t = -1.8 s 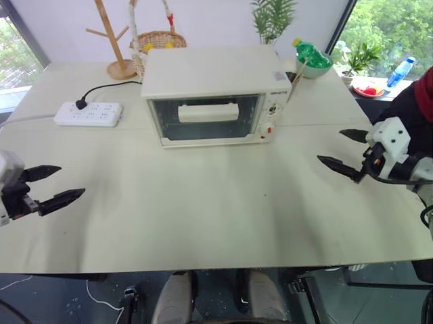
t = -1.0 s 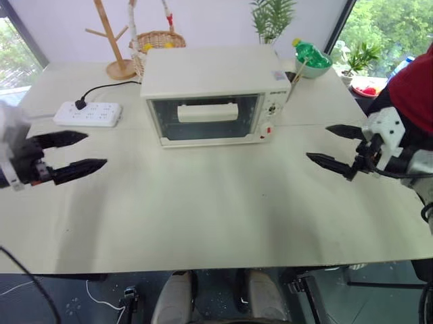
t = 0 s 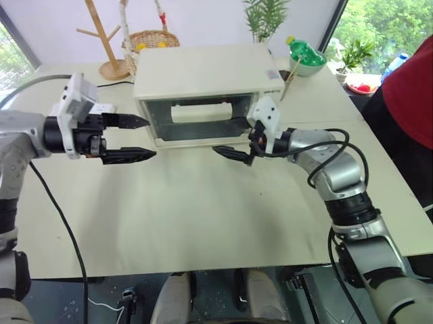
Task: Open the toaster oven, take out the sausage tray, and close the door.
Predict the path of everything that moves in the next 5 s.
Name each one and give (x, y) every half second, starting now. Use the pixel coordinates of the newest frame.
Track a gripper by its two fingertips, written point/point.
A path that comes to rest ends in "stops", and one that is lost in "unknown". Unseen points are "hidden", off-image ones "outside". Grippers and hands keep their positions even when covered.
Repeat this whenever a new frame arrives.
glass oven door with white handle: (200, 120) (200, 120) (196, 123) (196, 131) (197, 132) (198, 137) (200, 151) (202, 164) stops
left gripper: (150, 124)/(157, 153) (146, 124)/(154, 154) (149, 115)/(156, 145) (158, 100)/(166, 129) (167, 109)/(171, 121) (173, 123)/(174, 126) (180, 143)/(181, 146) (187, 163)/(187, 165) (160, 140)/(169, 156) (142, 132)/(157, 155) (139, 131)/(156, 153)
right gripper: (227, 122)/(212, 148) (228, 120)/(213, 146) (223, 121)/(207, 150) (219, 134)/(203, 164) (220, 145)/(205, 172) (230, 145)/(214, 172) (250, 139)/(232, 167) (271, 133)/(250, 162) (263, 129)/(243, 157) (237, 124)/(223, 153) (211, 117)/(207, 139)

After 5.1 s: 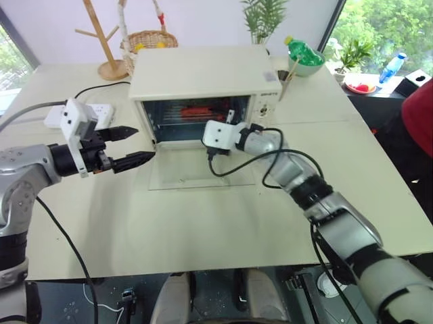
ribbed metal baking tray: (194, 111) (192, 111) (189, 112) (188, 112) (188, 112) (189, 114) (193, 123) (199, 138) (206, 149) (206, 159) (205, 163)
long red sausage: (199, 111) (197, 111) (194, 111) (193, 111) (193, 111) (194, 114) (197, 126) (205, 141) (212, 154) (213, 163) (213, 167)
red sausage: (223, 110) (220, 110) (218, 111) (216, 111) (216, 111) (218, 113) (224, 123) (233, 136) (242, 145) (244, 151) (243, 154)
left gripper: (139, 130)/(156, 153) (139, 127)/(156, 150) (139, 125)/(157, 148) (139, 121)/(158, 145) (140, 120)/(158, 143) (146, 116)/(160, 138) (151, 117)/(163, 140) (153, 121)/(164, 143) (145, 131)/(153, 149) (157, 165)/(155, 171) (171, 171)/(167, 177)
right gripper: (206, 116)/(205, 136) (202, 117)/(202, 133) (199, 117)/(199, 131) (196, 117)/(197, 126) (196, 117)/(196, 120) (196, 120)/(197, 123) (198, 133)/(199, 137) (206, 150)/(208, 155) (215, 161)/(218, 167) (216, 170)/(220, 176) (216, 174)/(220, 179)

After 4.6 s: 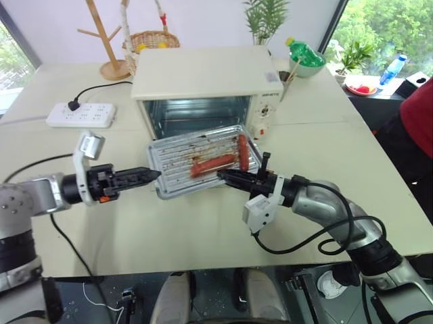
glass oven door with white handle: (202, 168) (202, 168) (202, 168) (202, 168) (202, 168) (203, 168) (205, 168) (207, 167) (206, 129) (202, 122) (202, 122)
ribbed metal baking tray: (206, 161) (205, 164) (205, 167) (207, 163) (200, 164) (168, 172) (119, 182) (70, 192) (86, 193) (166, 180) (202, 189)
long red sausage: (213, 165) (213, 167) (213, 170) (219, 175) (214, 178) (187, 183) (147, 189) (106, 194) (121, 198) (183, 193) (210, 208)
red sausage: (244, 153) (243, 155) (243, 157) (246, 153) (239, 153) (209, 156) (162, 156) (115, 156) (135, 162) (208, 165) (242, 191)
left gripper: (161, 173)/(156, 177) (173, 170)/(169, 176) (185, 168)/(182, 176) (188, 166)/(186, 168) (181, 166)/(180, 168) (152, 177)/(151, 180) (105, 192)/(106, 195) (59, 207)/(61, 211) (76, 204)/(77, 208) (148, 182)/(147, 185) (182, 186)/(181, 188)
right gripper: (216, 172)/(220, 178) (216, 174)/(220, 180) (216, 177)/(220, 182) (219, 173)/(221, 186) (235, 168)/(233, 194) (257, 170)/(253, 193) (255, 173)/(253, 186) (252, 176)/(254, 178) (260, 147)/(259, 151) (267, 194)/(260, 227) (286, 188)/(272, 218)

